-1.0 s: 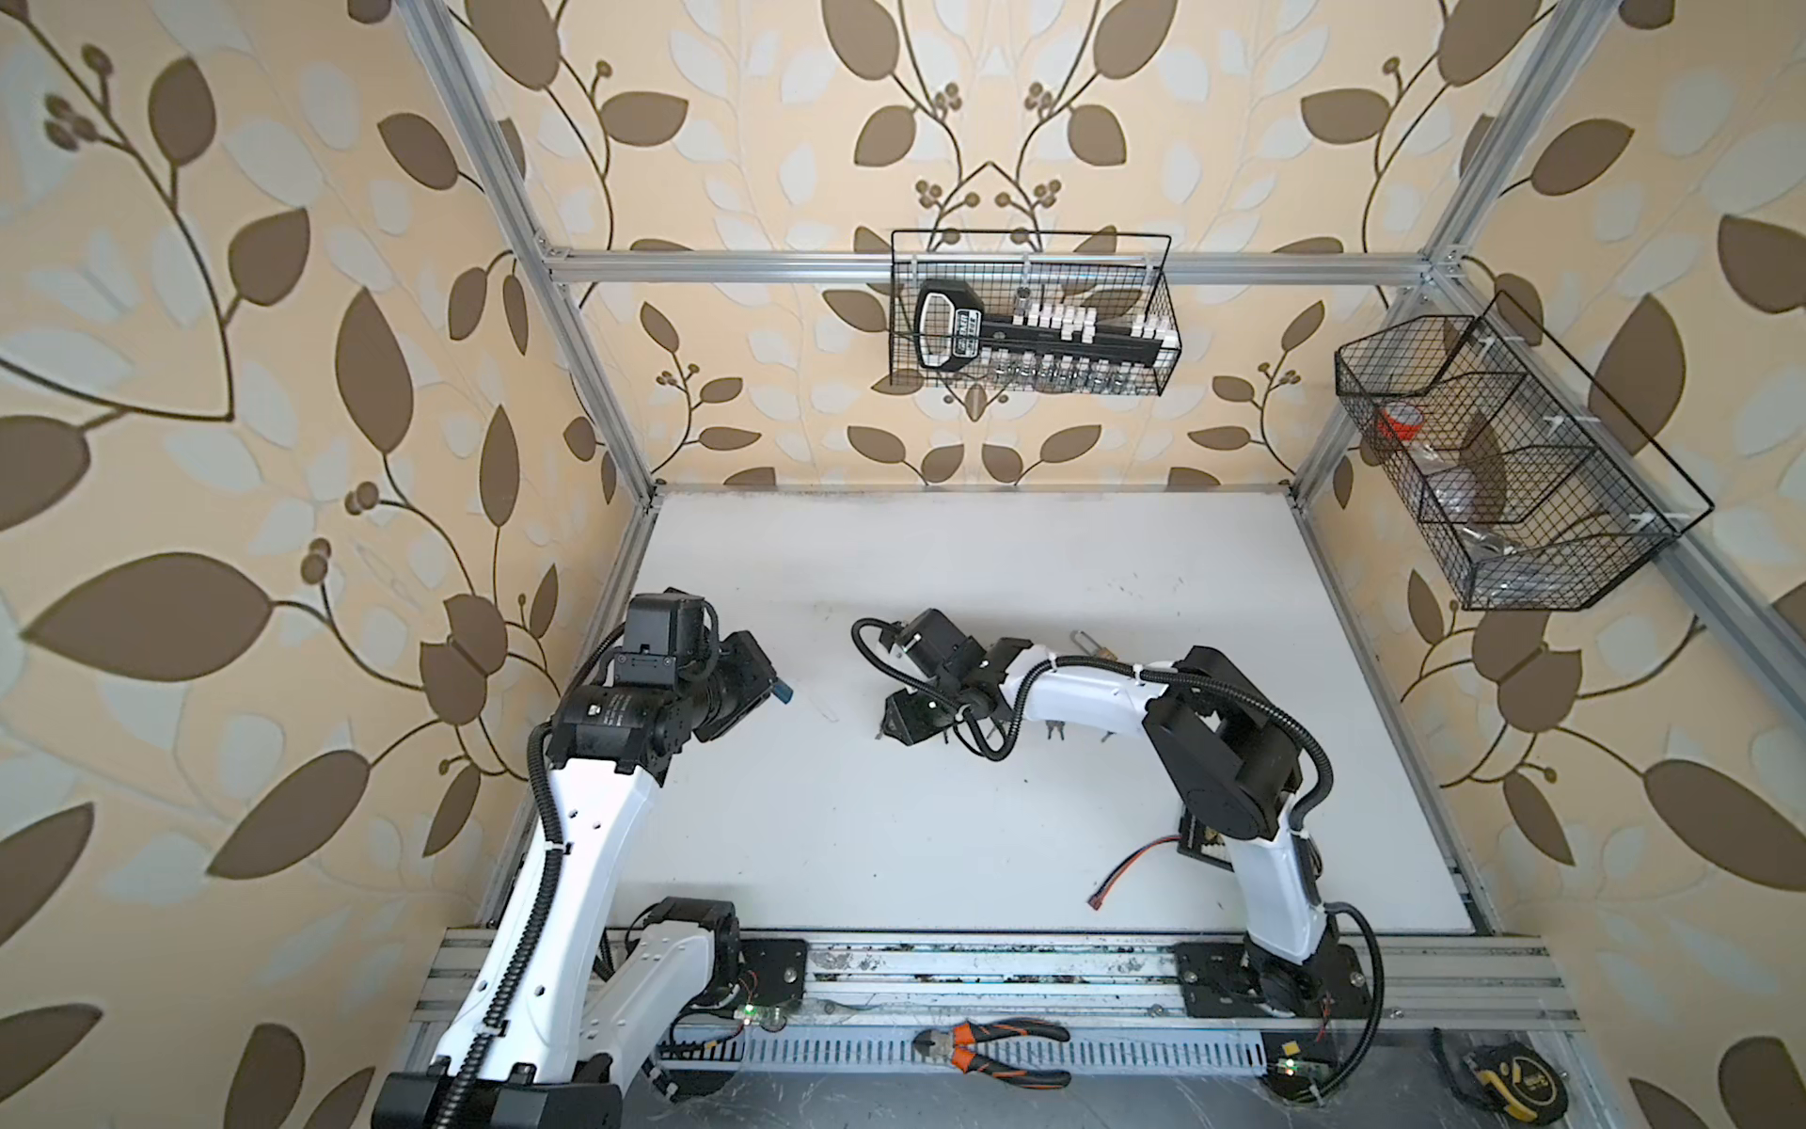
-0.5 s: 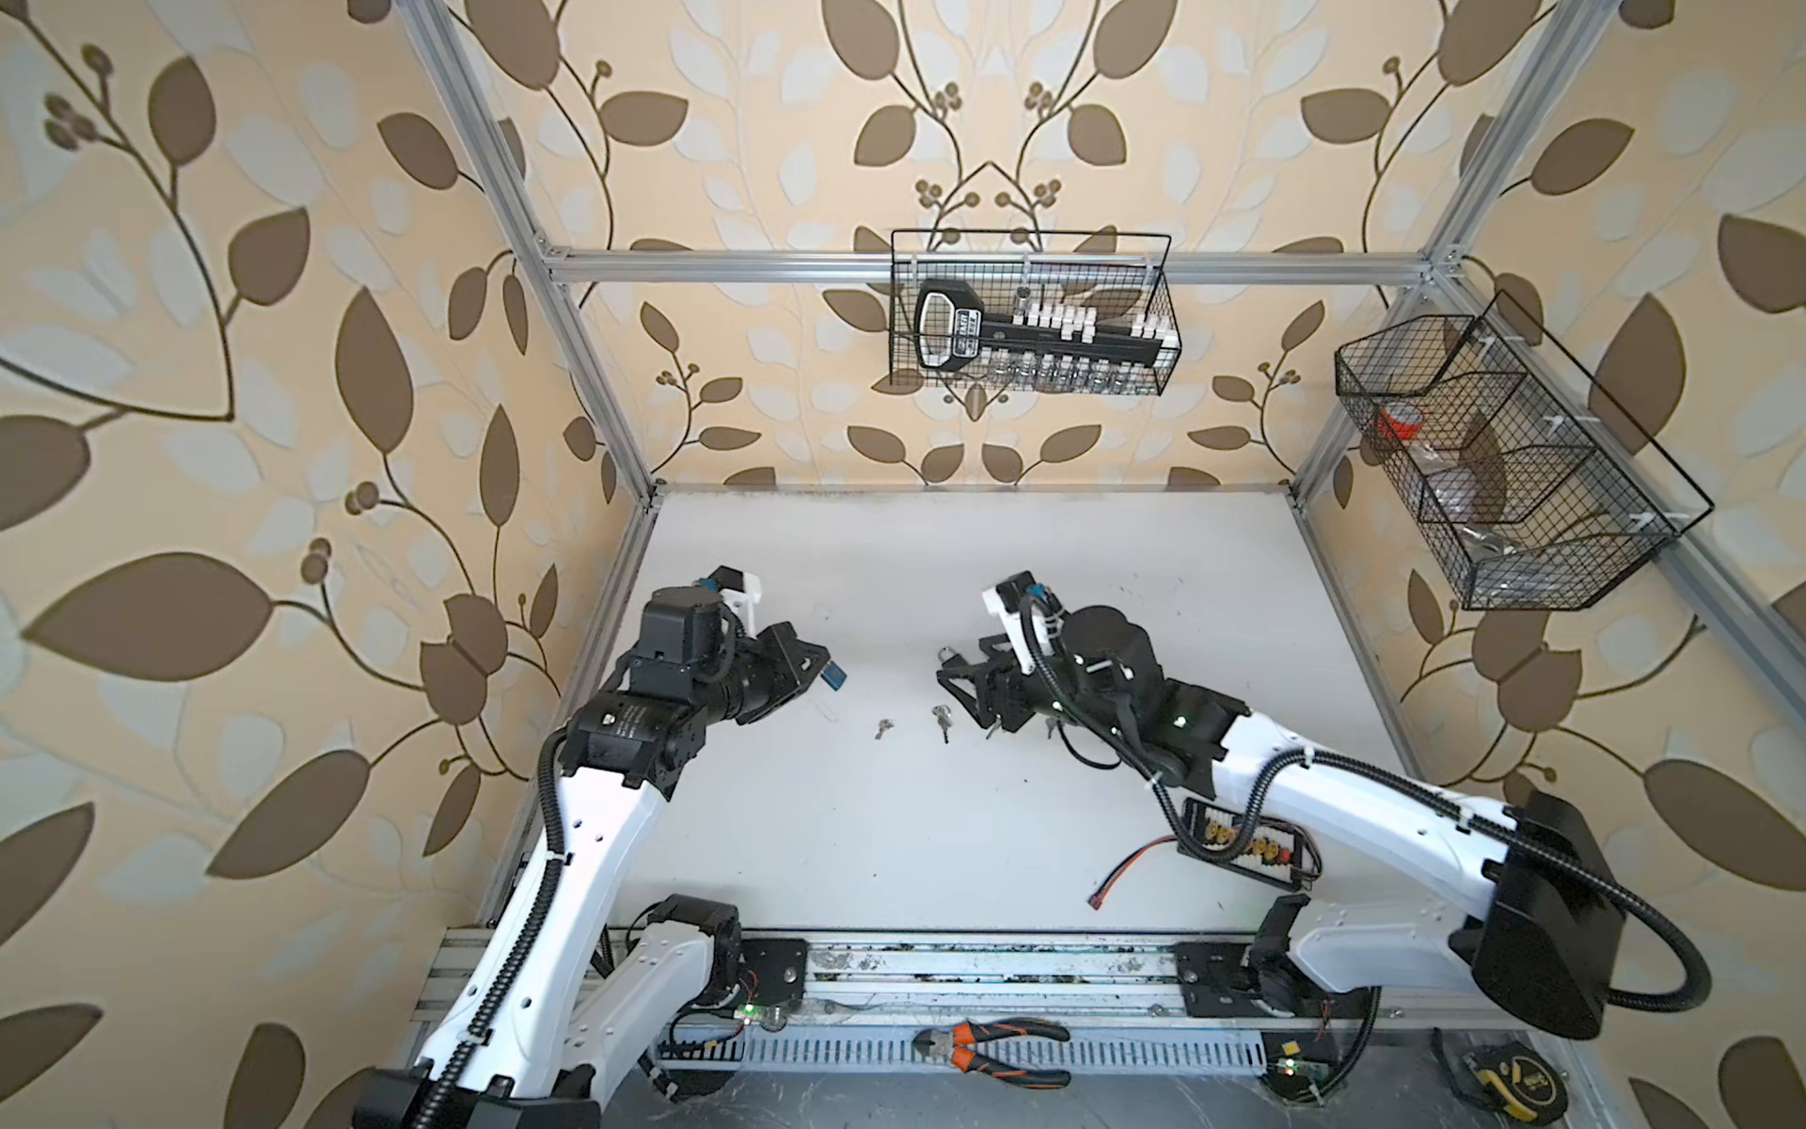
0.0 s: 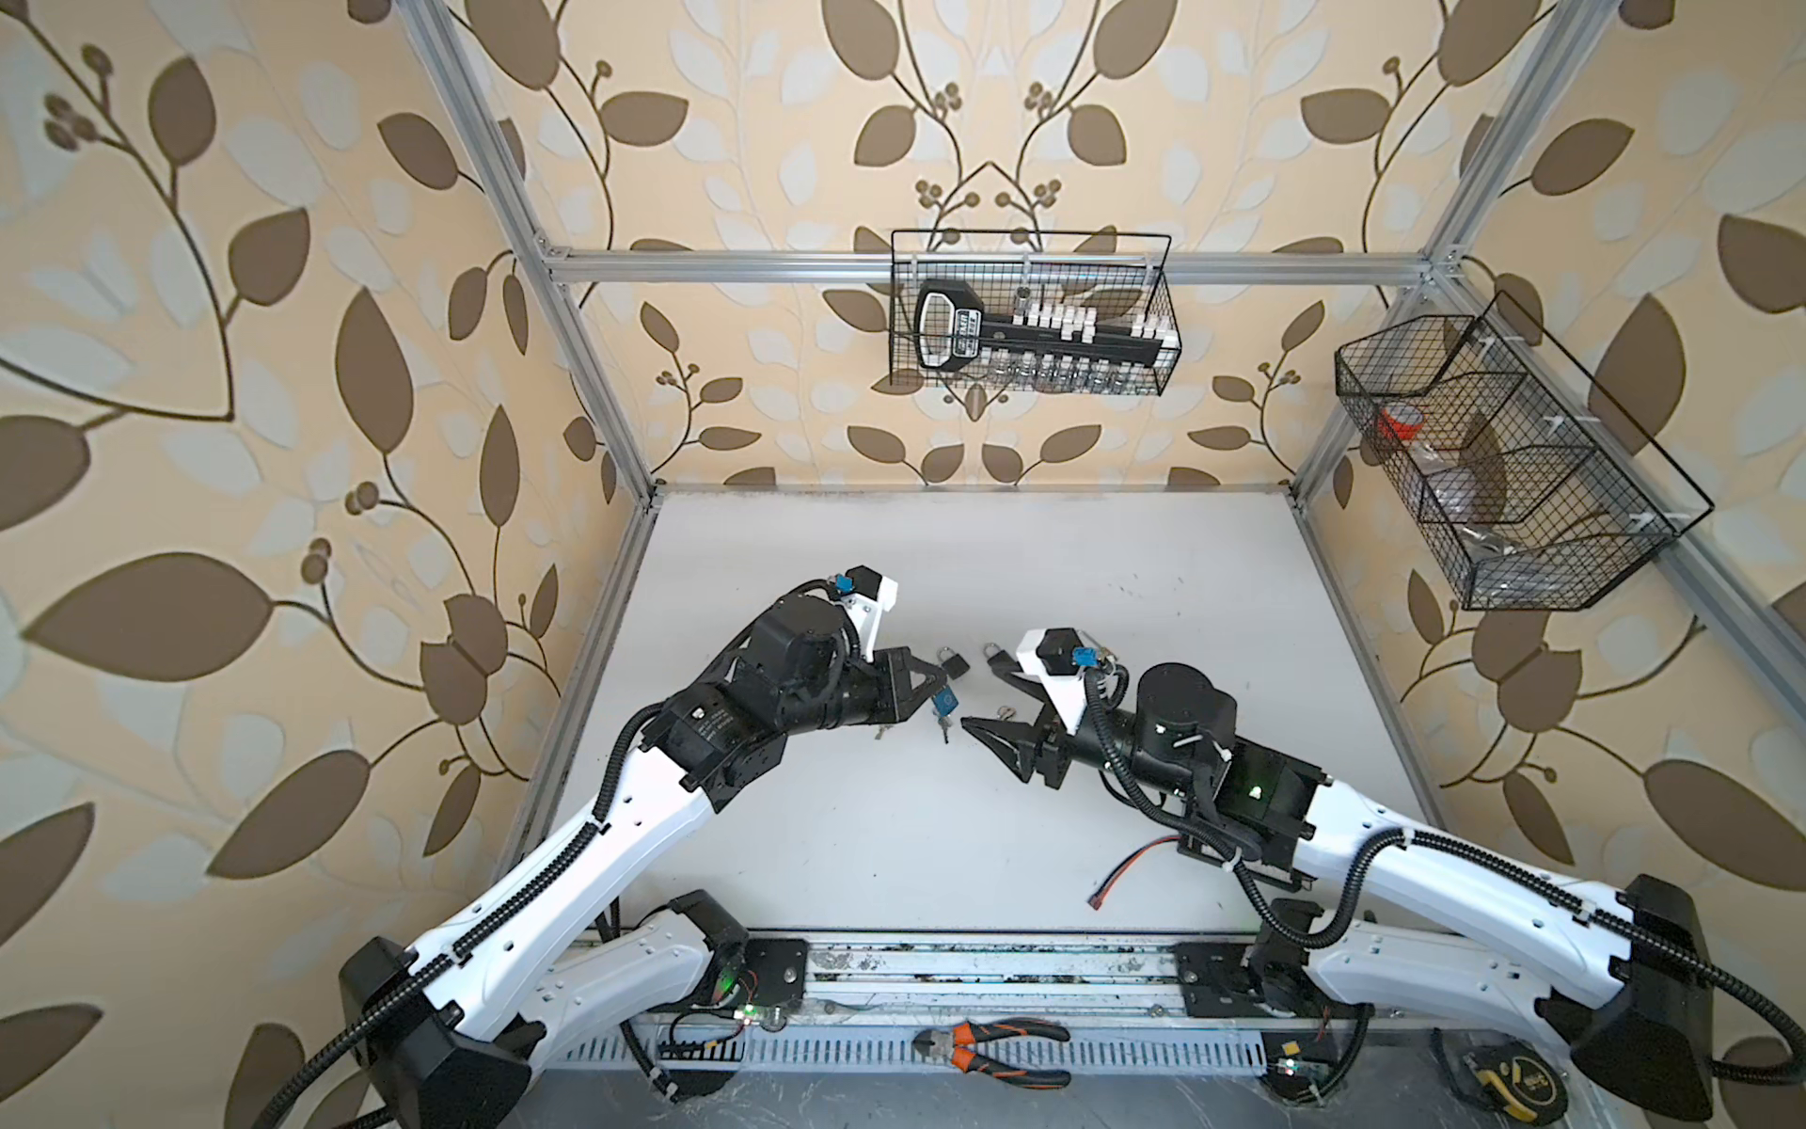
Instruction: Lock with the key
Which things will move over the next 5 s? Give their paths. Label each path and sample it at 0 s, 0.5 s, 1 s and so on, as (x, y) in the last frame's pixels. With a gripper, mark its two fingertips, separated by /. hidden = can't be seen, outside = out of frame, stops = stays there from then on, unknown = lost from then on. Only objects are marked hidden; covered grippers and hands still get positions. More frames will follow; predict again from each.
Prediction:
robot's left gripper: (940, 676)/(943, 675) (953, 673)/(956, 673) (952, 672)/(955, 672) (952, 672)/(955, 672) (921, 662)/(977, 662) (781, 657)/(847, 626) (736, 699)/(789, 650) (739, 701)/(791, 652) (738, 701)/(791, 652) (737, 702)/(790, 653) (742, 687)/(795, 643)
robot's right gripper: (965, 719)/(994, 670) (943, 710)/(968, 673) (940, 708)/(957, 683) (944, 698)/(955, 683) (957, 690)/(969, 678) (953, 691)/(967, 684) (891, 674)/(904, 667) (890, 668)/(902, 660) (893, 671)/(904, 663) (888, 672)/(903, 661) (879, 661)/(915, 639)

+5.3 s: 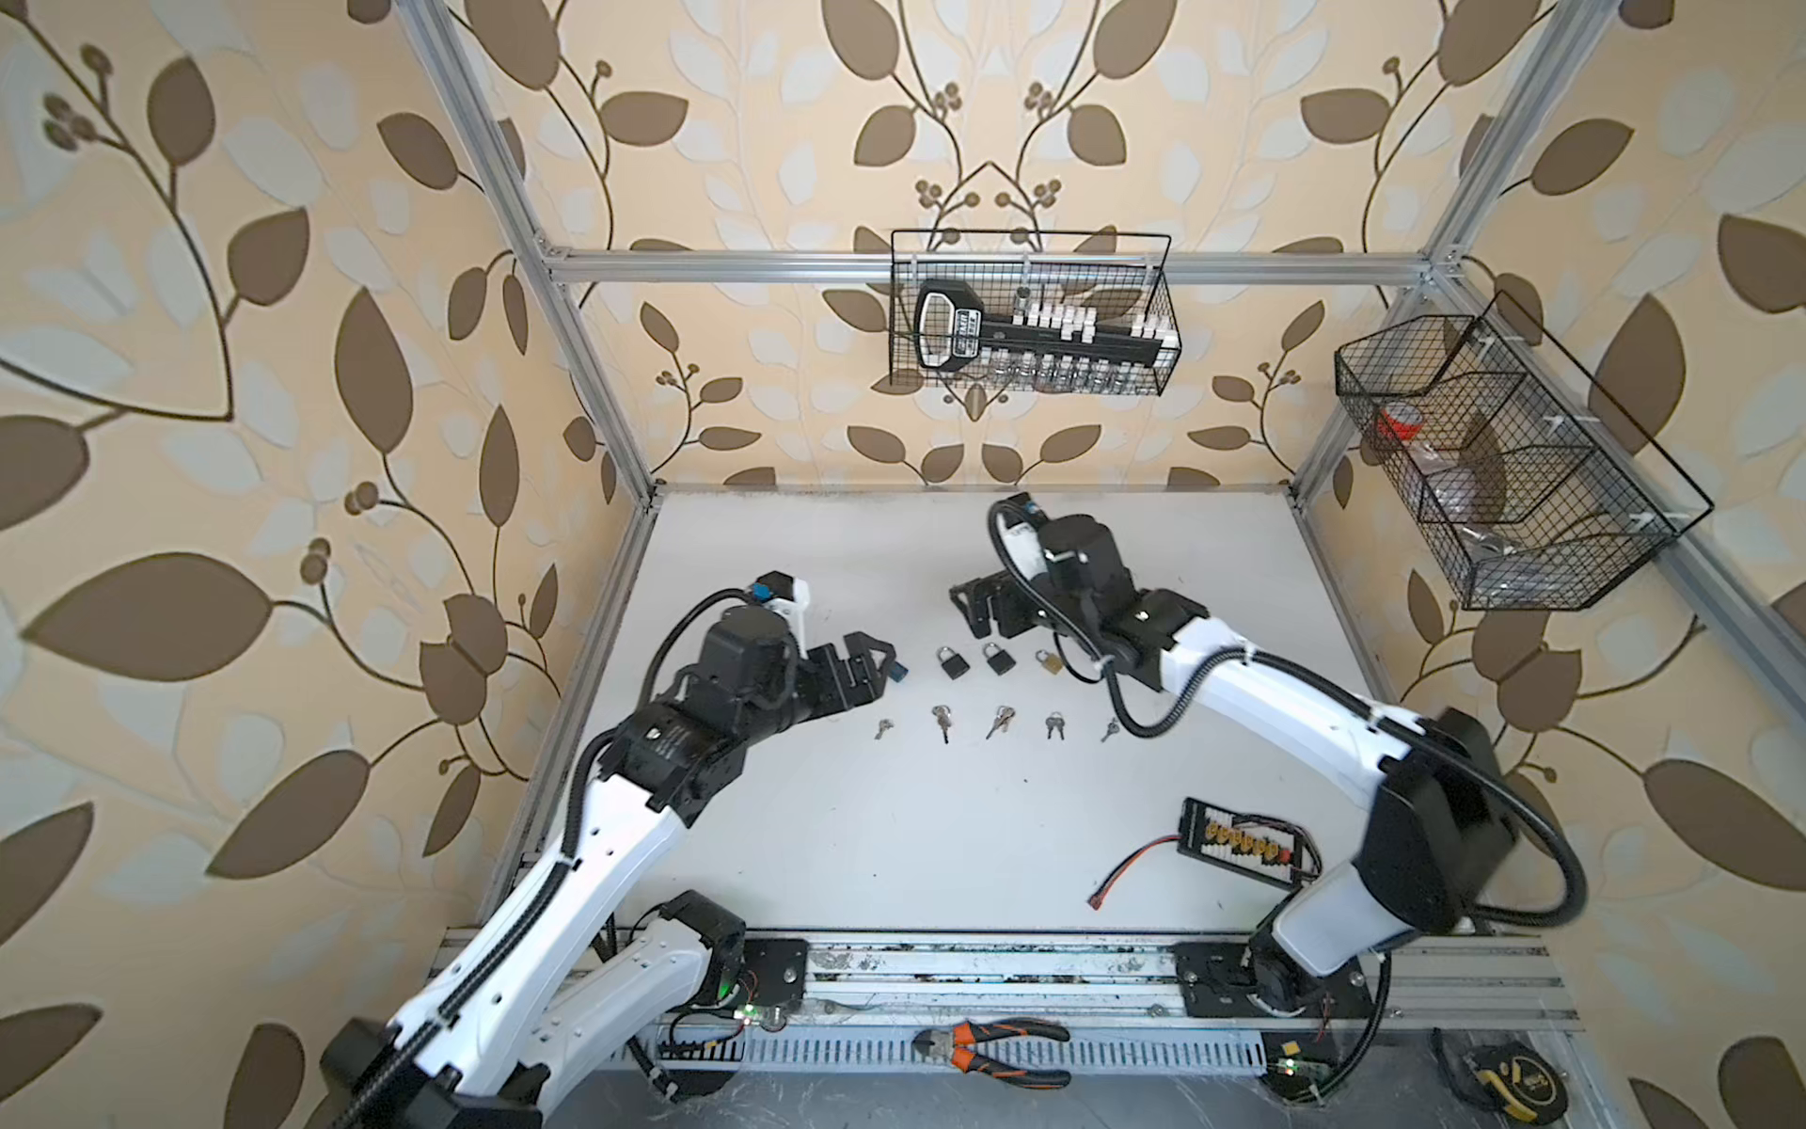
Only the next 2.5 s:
robot's left gripper: (822, 671)/(887, 650) (774, 646)/(852, 642) (704, 693)/(779, 685) (724, 677)/(793, 674) (727, 667)/(795, 662) (721, 666)/(789, 658)
robot's right gripper: (949, 597)/(1010, 572) (1144, 599)/(1219, 604) (1188, 625)/(1262, 632) (1177, 646)/(1248, 650) stops

